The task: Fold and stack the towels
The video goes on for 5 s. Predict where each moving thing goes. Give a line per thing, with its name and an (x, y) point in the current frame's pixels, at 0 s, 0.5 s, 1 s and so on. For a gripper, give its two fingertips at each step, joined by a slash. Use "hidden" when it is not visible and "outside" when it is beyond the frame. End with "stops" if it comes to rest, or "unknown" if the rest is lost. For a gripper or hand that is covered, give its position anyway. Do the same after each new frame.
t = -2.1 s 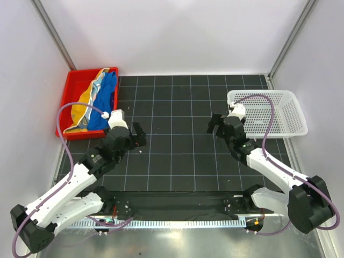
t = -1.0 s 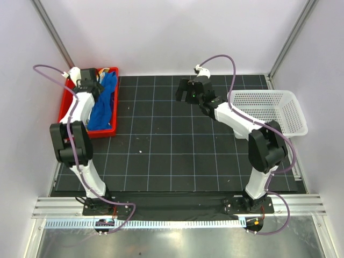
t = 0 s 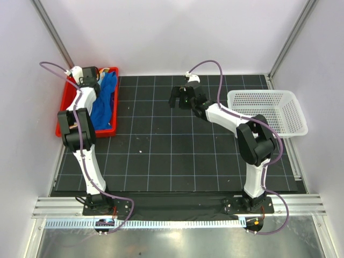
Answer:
yellow and grey tiger towel: (85, 102) (85, 102) (86, 101) (90, 98) (93, 96) (111, 102) (148, 118) (168, 130) (169, 138) (173, 145) (173, 145)
left gripper: (97, 85)/(94, 84) (97, 84)/(95, 84) (98, 84)/(96, 84) (108, 80)/(105, 80) (106, 75)/(103, 75) (127, 83)/(124, 83) (171, 107)/(169, 107) (190, 125)/(188, 125) (186, 148)/(184, 149) (178, 157)/(169, 158) (155, 134)/(147, 138)
right gripper: (170, 106)/(181, 108) (170, 106)/(181, 108) (170, 106)/(180, 108) (169, 104)/(179, 106) (164, 99)/(175, 100) (167, 97)/(178, 97) (183, 99)/(193, 100) (193, 106)/(203, 107) (185, 100)/(195, 100) (159, 105)/(168, 112) (147, 120)/(154, 122)

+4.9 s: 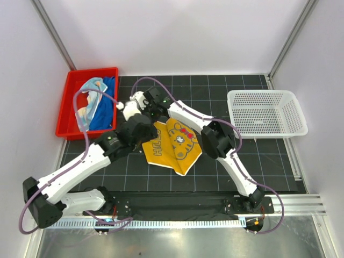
yellow and grey tiger towel: (173, 145) (173, 145) (171, 144) (177, 134) (178, 137) (180, 141) (181, 142) (181, 142) (182, 142) (184, 142) (186, 142)
left gripper: (156, 134)/(148, 138) (147, 129)/(140, 134) (148, 126)/(140, 132) (150, 119)/(142, 123) (154, 116)/(144, 120) (164, 116)/(153, 119) (169, 121)/(157, 124) (170, 127)/(159, 129) (170, 133)/(163, 135) (167, 135)/(162, 137) (169, 131)/(162, 134)
right gripper: (147, 119)/(154, 122) (146, 124)/(152, 126) (150, 119)/(153, 121) (177, 102)/(180, 103) (189, 128)/(192, 130) (195, 137)/(198, 138) (197, 139)/(200, 141) (197, 139)/(200, 141) (197, 136)/(201, 138) (200, 131)/(203, 133) (203, 128)/(206, 130)

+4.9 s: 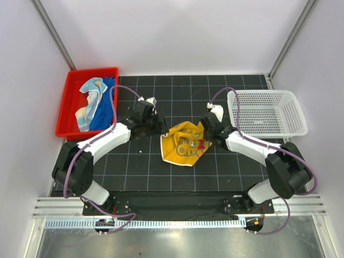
yellow and grey tiger towel: (186, 142) (186, 142) (186, 142) (186, 136) (182, 116) (178, 98) (177, 106) (176, 119) (175, 132) (174, 123) (174, 126)
left gripper: (168, 131)/(162, 134) (173, 129)/(165, 133) (173, 126)/(169, 127) (169, 115)/(166, 116) (160, 84)/(159, 85) (156, 61)/(155, 63) (154, 69)/(153, 71) (153, 78)/(152, 80) (151, 88)/(150, 90) (154, 83)/(153, 85) (155, 90)/(154, 92)
right gripper: (203, 128)/(206, 131) (203, 128)/(205, 130) (203, 128)/(205, 129) (203, 120)/(205, 122) (201, 89)/(203, 91) (201, 64)/(202, 66) (203, 69)/(204, 71) (201, 76)/(202, 77) (198, 82)/(200, 84) (194, 85)/(195, 87) (194, 90)/(195, 92)

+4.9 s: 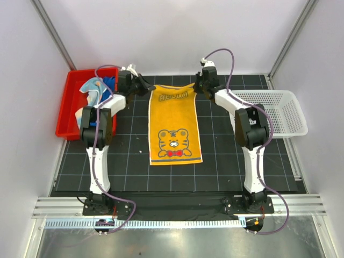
yellow and grey tiger towel: (174, 125) (174, 132) (175, 136) (175, 139) (175, 140) (175, 140) (175, 141) stops
left gripper: (155, 87)/(154, 89) (153, 105)/(152, 106) (154, 126)/(153, 127) (154, 129)/(153, 131) (154, 134)/(152, 136) (153, 139)/(151, 141) (155, 138)/(150, 141) (160, 135)/(151, 138) (160, 146)/(152, 148) stops
right gripper: (194, 88)/(196, 89) (193, 103)/(194, 104) (196, 120)/(198, 121) (196, 125)/(198, 127) (197, 132)/(198, 133) (197, 138)/(199, 140) (198, 140)/(201, 142) (199, 138)/(204, 140) (200, 145)/(204, 147) (201, 149)/(204, 150) (202, 152)/(204, 154)

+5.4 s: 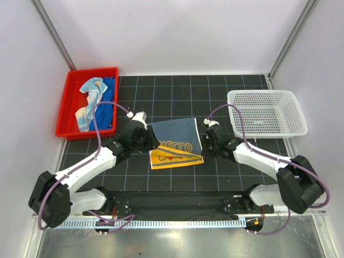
left gripper: (159, 144)/(154, 148) (161, 142)/(152, 145) (160, 143)/(151, 145) (158, 133)/(149, 135) (158, 125)/(149, 126) (158, 122)/(150, 124) (158, 120)/(151, 121) (157, 118)/(152, 119) stops
right gripper: (202, 154)/(205, 156) (202, 152)/(207, 153) (199, 143)/(206, 144) (190, 130)/(199, 131) (187, 124)/(196, 124) (191, 122)/(199, 122) (195, 118)/(203, 118) (197, 118)/(203, 118) (197, 119)/(202, 119) stops

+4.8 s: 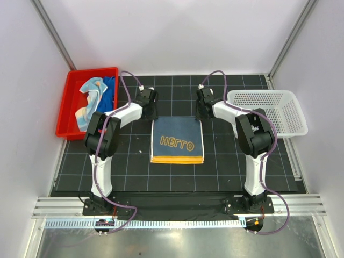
yellow and grey tiger towel: (177, 140) (177, 139) (176, 130) (177, 130) (177, 134) (177, 136) (177, 137) (178, 138) stops
left gripper: (157, 118)/(154, 119) (156, 117)/(154, 118) (154, 108)/(152, 109) (154, 112)/(153, 114) (154, 121)/(153, 122) (154, 126)/(153, 128) (154, 132)/(153, 134) (154, 135)/(152, 137) (156, 134)/(151, 137) (159, 131)/(152, 134) (155, 142)/(150, 142)
right gripper: (198, 119)/(200, 119) (198, 118)/(200, 118) (198, 108)/(200, 109) (200, 113)/(202, 115) (201, 122)/(203, 123) (201, 131)/(202, 132) (201, 137)/(203, 138) (201, 139)/(203, 141) (200, 140)/(204, 143) (199, 142)/(204, 144) (200, 149)/(205, 150)

